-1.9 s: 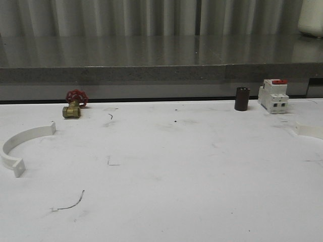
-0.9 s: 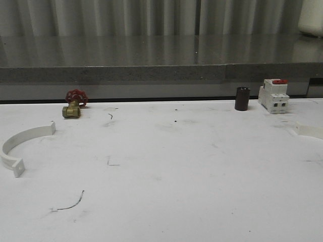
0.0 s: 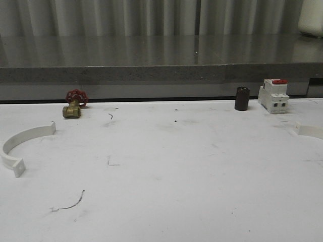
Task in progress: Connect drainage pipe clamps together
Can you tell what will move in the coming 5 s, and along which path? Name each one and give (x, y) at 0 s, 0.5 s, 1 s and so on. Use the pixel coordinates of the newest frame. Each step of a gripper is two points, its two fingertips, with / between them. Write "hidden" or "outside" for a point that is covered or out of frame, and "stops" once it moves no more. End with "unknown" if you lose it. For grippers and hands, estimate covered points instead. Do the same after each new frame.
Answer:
white half-ring pipe clamp: (24, 148) (24, 148) (24, 148) (24, 148) (24, 148) (24, 148) (28, 149) (47, 133) (119, 104) (167, 126) (176, 139)
robot's left gripper: outside outside outside outside outside/(12, 121) (1, 145)/(21, 146) (6, 150)/(17, 151) (11, 147)/(18, 147) (102, 89)/(109, 90) (152, 128)/(160, 128) (156, 139)/(163, 140)

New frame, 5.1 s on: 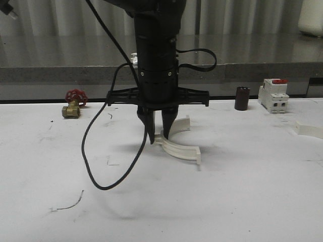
robot's left gripper: (155, 140)/(163, 140) (155, 142)/(165, 143) (154, 143)/(172, 144) (153, 84)/(174, 86) outside outside outside stops

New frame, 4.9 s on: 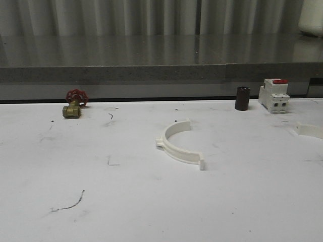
white half-ring pipe clamp: (319, 137) (320, 137) (321, 135) (314, 102) (301, 50) (257, 84) (222, 114) (216, 133) (216, 140) (214, 141) (213, 141)
robot's right gripper: outside outside outside outside outside (260, 82)/(274, 82) (233, 115)/(245, 115) (229, 131)/(241, 132) (228, 139)/(240, 139) (227, 139)/(238, 140) (224, 140)/(236, 140)

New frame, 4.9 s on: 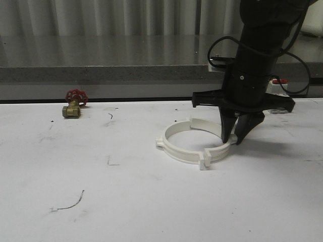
robot's right gripper: (225, 139)/(237, 140) (223, 140)/(235, 141) (218, 140)/(237, 142) (224, 91)/(244, 91) outside outside stops

